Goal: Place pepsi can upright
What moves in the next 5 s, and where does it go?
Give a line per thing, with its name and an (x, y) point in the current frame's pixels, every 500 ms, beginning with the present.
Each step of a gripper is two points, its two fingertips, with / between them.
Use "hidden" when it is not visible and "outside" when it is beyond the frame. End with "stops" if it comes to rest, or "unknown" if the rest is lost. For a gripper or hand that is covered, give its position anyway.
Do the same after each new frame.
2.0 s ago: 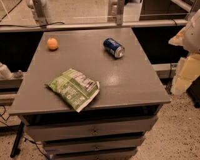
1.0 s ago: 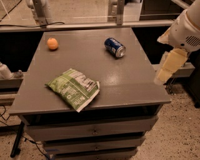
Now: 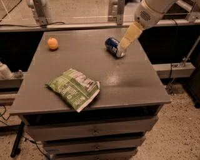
blue pepsi can: (115, 48) (115, 48) (115, 48) (115, 47) (115, 47) (115, 47) (115, 48) (116, 47) (117, 40) (114, 34) (113, 34)
robot gripper: (121, 50)/(129, 34) (116, 46)/(125, 31) (112, 45)/(122, 31) (98, 40)/(107, 28) (94, 41)/(105, 30) (97, 46)/(110, 34) (100, 51)/(114, 38) (105, 50)/(116, 40) (109, 42)/(117, 32) (106, 35)/(113, 26) (104, 35)/(112, 26)

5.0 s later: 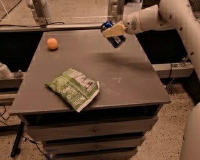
blue pepsi can: (113, 34) (116, 37) (116, 40) (120, 40) (128, 42) (132, 45) (128, 51) (128, 51) (128, 51) (129, 52) (132, 53)
robot gripper: (104, 35)/(112, 26) (107, 38)/(114, 29) (108, 41)/(115, 31) (112, 42)/(119, 32) (122, 43)/(127, 34) (126, 46)/(131, 38) (123, 51)/(128, 43) (123, 52)/(128, 44) (123, 52)/(128, 44) (127, 54)/(130, 43) (136, 59)/(136, 42)

